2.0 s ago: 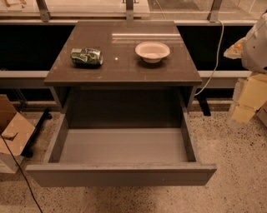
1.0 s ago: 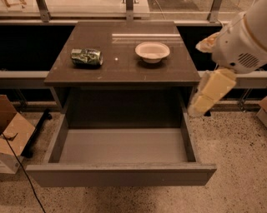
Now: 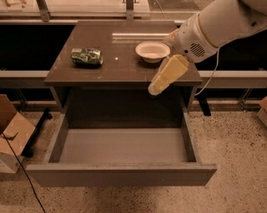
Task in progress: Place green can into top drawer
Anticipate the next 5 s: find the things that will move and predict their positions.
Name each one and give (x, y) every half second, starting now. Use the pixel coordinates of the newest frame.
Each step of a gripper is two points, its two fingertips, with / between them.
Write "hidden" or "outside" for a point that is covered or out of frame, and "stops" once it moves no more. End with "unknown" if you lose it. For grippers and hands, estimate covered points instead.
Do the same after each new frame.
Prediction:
robot gripper: (153, 91)/(164, 40) (142, 84)/(155, 38) (137, 82)/(148, 37) (132, 81)/(144, 40) (126, 80)/(141, 42) (119, 77)/(132, 44) (116, 77)/(131, 44) (107, 77)/(120, 42) (99, 77)/(111, 43) (94, 75)/(105, 43) (90, 74)/(102, 43)

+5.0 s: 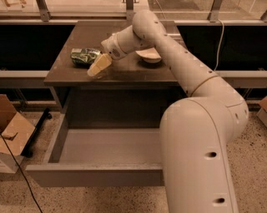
green can: (87, 57) (86, 57) (85, 57) (88, 55) (93, 55) (104, 59) (114, 73) (125, 103) (131, 126) (132, 132) (132, 139)
robot gripper: (90, 74)/(102, 43) (88, 69)/(97, 47) (86, 65)/(92, 50) (88, 63)/(95, 49) (94, 64)/(100, 49) (105, 69)/(112, 53) (114, 84)/(123, 67) (124, 114)/(133, 97) (131, 137)/(139, 119) (131, 142)/(139, 125) (131, 149)/(139, 132)

